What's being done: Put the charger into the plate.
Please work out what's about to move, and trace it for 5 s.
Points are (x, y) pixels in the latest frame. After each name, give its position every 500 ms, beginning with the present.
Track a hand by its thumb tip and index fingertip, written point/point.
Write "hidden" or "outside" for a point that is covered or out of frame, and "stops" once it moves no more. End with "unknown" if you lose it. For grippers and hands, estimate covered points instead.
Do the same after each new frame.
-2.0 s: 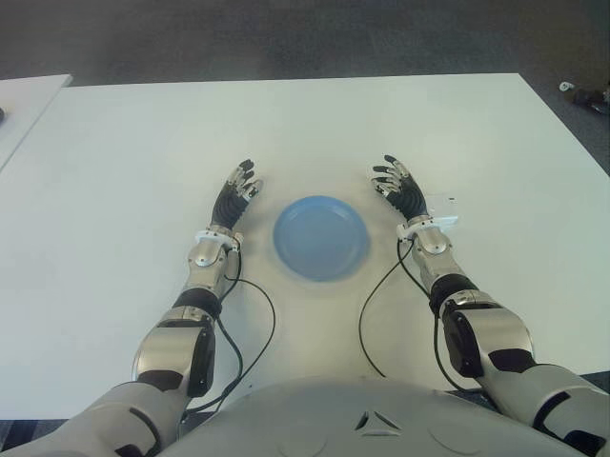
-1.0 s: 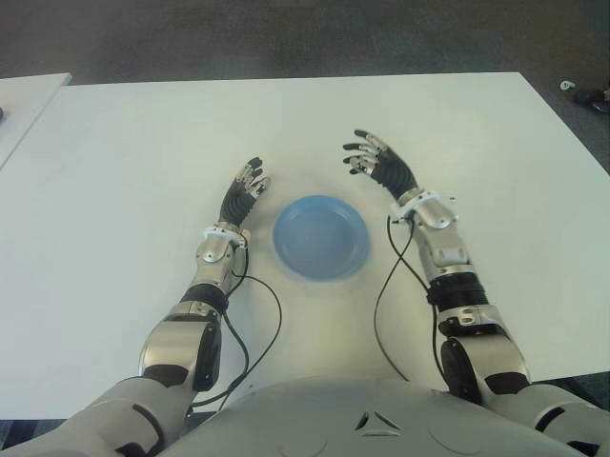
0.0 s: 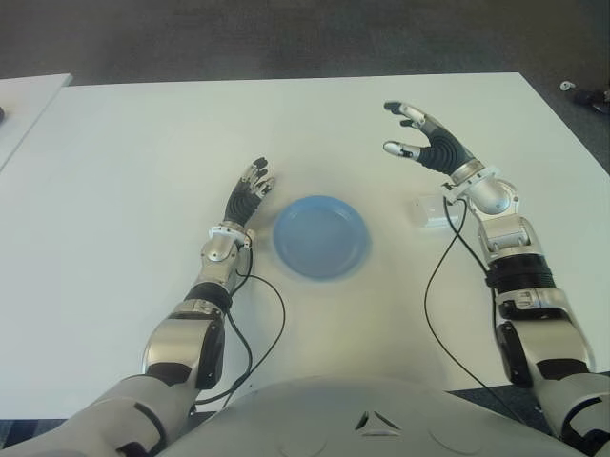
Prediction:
right robot hand: (384, 146)/(385, 105) (416, 171)/(418, 143) (426, 189)/(430, 164) (426, 197)/(431, 172) (425, 203)/(429, 177) (423, 207)/(426, 181) (417, 211)/(417, 184) (417, 210)/(415, 181) (416, 215)/(410, 183) (419, 218)/(409, 185) (421, 222)/(407, 187)

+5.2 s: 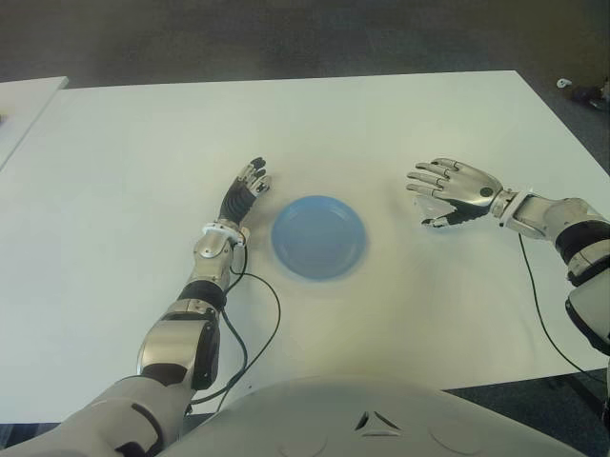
white charger: (436, 208) (436, 208) (436, 208) (436, 208) (436, 208) (435, 209) (433, 209) (431, 210) (426, 211) (421, 211) (416, 212)
left robot hand: (269, 176)/(261, 158) (268, 177)/(261, 158) (267, 178)/(259, 158) (266, 178)/(258, 159) (264, 179)/(258, 161) (262, 181)/(257, 162) (260, 182)/(257, 163) (259, 184)/(256, 164) stops
right robot hand: (422, 223)/(407, 188) (419, 224)/(406, 189) (420, 224)/(408, 189) (421, 225)/(410, 190) (421, 225)/(411, 190) (420, 225)/(412, 190) (415, 225)/(410, 190) (411, 225)/(409, 190) (405, 225)/(404, 191) (401, 227)/(398, 192) (396, 228)/(393, 194)

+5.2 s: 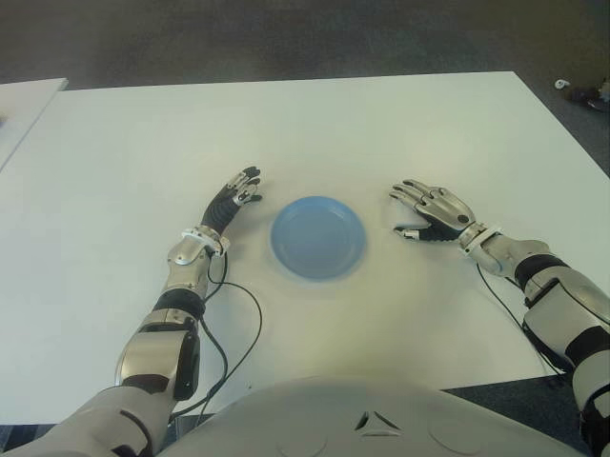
white charger: (414, 212) (414, 213) (413, 214) (412, 215) (412, 216) (410, 211) (396, 196) (381, 189) (344, 202) (323, 209) (313, 211)
left robot hand: (255, 186)/(255, 168) (257, 186)/(258, 169) (257, 187)/(263, 173) (258, 186)/(265, 173) (260, 185)/(267, 173) (261, 183)/(266, 170) (263, 181)/(267, 168) (265, 180)/(268, 167) stops
right robot hand: (394, 228)/(390, 194) (391, 229)/(395, 196) (389, 232)/(399, 197) (387, 235)/(398, 197) (388, 236)/(398, 198) (384, 235)/(394, 193) (371, 222)/(379, 178) (357, 216)/(364, 170) (326, 228)/(329, 183) (307, 234)/(309, 190) (299, 236)/(299, 191)

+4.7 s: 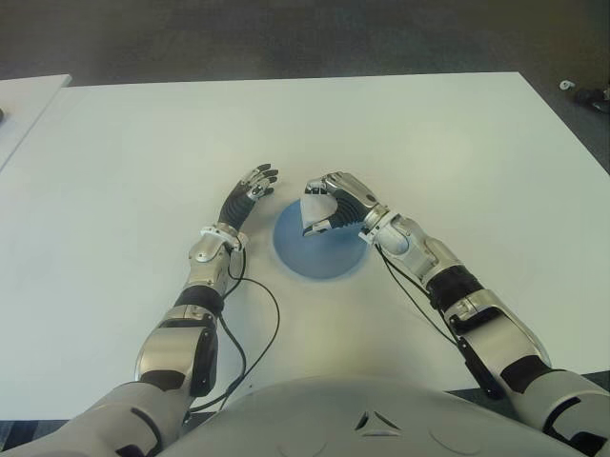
white charger: (319, 210) (309, 211) (319, 227) (327, 233) stops
left robot hand: (268, 179)/(270, 165) (270, 180)/(267, 162) (268, 180)/(267, 162) (268, 180)/(268, 162) (268, 179)/(269, 162) (267, 179)/(268, 162) (268, 179)/(268, 162) (267, 179)/(267, 162) (266, 180)/(266, 163) (264, 180)/(263, 163) (260, 180)/(256, 161)
right robot hand: (303, 234)/(306, 191) (295, 238)/(294, 191) (307, 231)/(292, 180) (310, 225)/(295, 177) (318, 205)/(308, 160) (335, 169)/(338, 129) (371, 158)/(387, 136) (385, 169)/(402, 157) (386, 167)/(404, 155) (383, 167)/(397, 154) (384, 168)/(394, 155)

